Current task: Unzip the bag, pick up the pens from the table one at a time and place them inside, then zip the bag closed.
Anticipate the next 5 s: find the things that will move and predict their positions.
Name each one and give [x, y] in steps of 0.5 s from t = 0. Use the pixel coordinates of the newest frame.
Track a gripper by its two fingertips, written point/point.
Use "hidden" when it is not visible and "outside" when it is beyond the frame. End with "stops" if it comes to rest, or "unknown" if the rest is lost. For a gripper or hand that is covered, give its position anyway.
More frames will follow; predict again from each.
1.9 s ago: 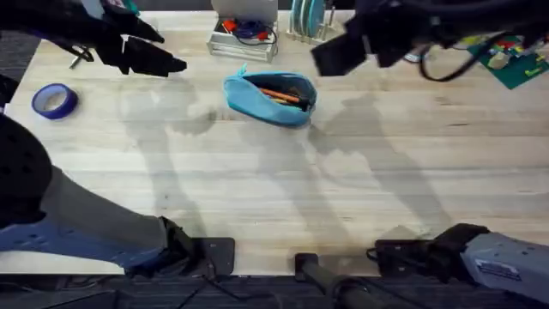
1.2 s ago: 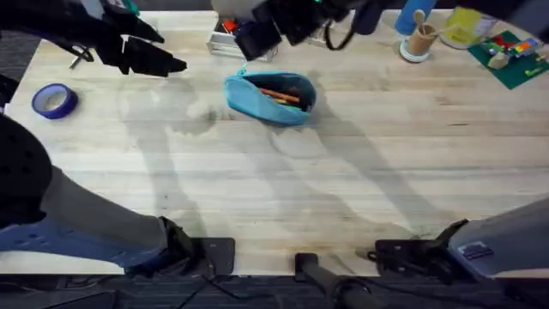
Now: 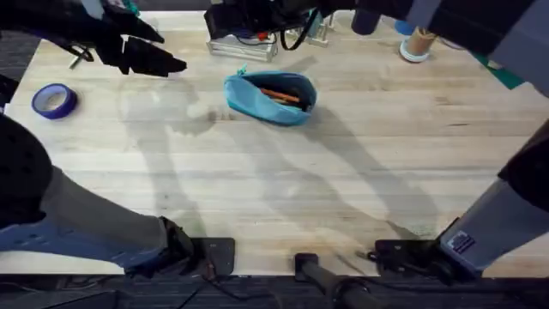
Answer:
robot's right gripper: [222, 31]/[264, 25] [224, 41]/[266, 34] [215, 42]/[258, 31] [219, 54]/[260, 44] [224, 57]/[265, 50] [225, 68]/[264, 61] [228, 68]/[261, 64] [229, 70]/[254, 67] [238, 69]/[244, 69] [240, 68]/[240, 68] [239, 61]/[239, 61]

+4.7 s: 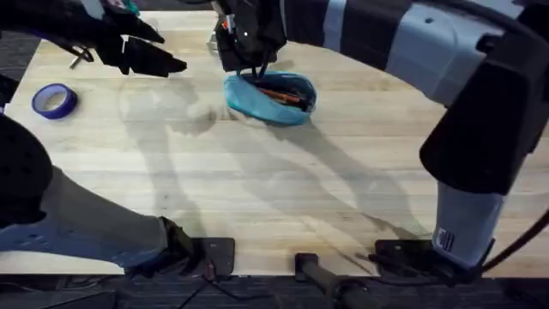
robot's right gripper: [238, 64]/[239, 64] [239, 61]/[239, 61] [238, 56]/[238, 56] [238, 49]/[238, 49] [240, 53]/[240, 53] [221, 64]/[256, 41] [216, 55]/[252, 37] [217, 64]/[250, 48] [222, 74]/[252, 60] [234, 69]/[234, 69] [234, 67]/[234, 67]

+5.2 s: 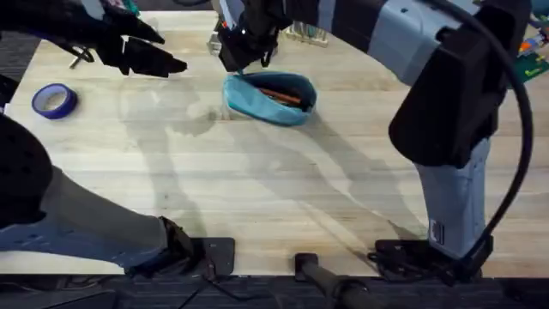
robot's left gripper: [165, 40]/[185, 61] [165, 40]/[185, 61] [165, 40]/[185, 61] [164, 39]/[185, 60] [174, 19]/[190, 49] [188, 23]/[200, 53] [196, 36]/[206, 63] [200, 45]/[209, 71] [210, 65]/[220, 94] [228, 60]/[236, 90] [229, 67]/[234, 82]

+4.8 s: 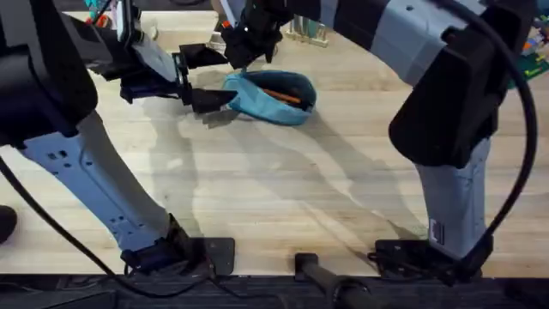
robot's left gripper: [228, 61]/[235, 88] [232, 75]/[232, 75] stops
robot's right gripper: [242, 62]/[242, 62] [243, 62]/[243, 62] [246, 64]/[246, 64] [251, 57]/[251, 57] [255, 63]/[255, 63] [265, 61]/[265, 61] [279, 61]/[279, 61] [306, 66]/[307, 66] [322, 72]/[322, 72] [336, 75]/[336, 75] [341, 78]/[341, 78]

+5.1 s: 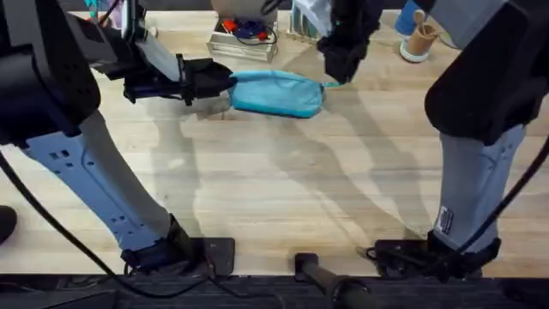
robot's left gripper: [234, 76]/[234, 76] [234, 76]/[234, 76] [234, 76]/[234, 76] [234, 76]/[234, 76] [234, 76]/[234, 76] [234, 76]/[234, 76] [234, 76]/[234, 76] [233, 71]/[235, 80] [228, 63]/[236, 89] [228, 65]/[235, 89] [218, 63]/[224, 83]
robot's right gripper: [348, 79]/[348, 79] [369, 73]/[369, 73] [362, 74]/[362, 74] [356, 51]/[358, 50] [340, 49]/[392, 20] [350, 34]/[414, 8] [350, 91]/[404, 73] [343, 106]/[393, 90] stops

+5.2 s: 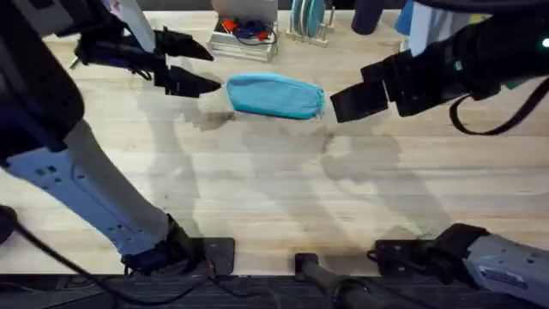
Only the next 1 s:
robot's left gripper: [213, 58]/[219, 80] [201, 47]/[212, 75] [197, 82]/[221, 95]

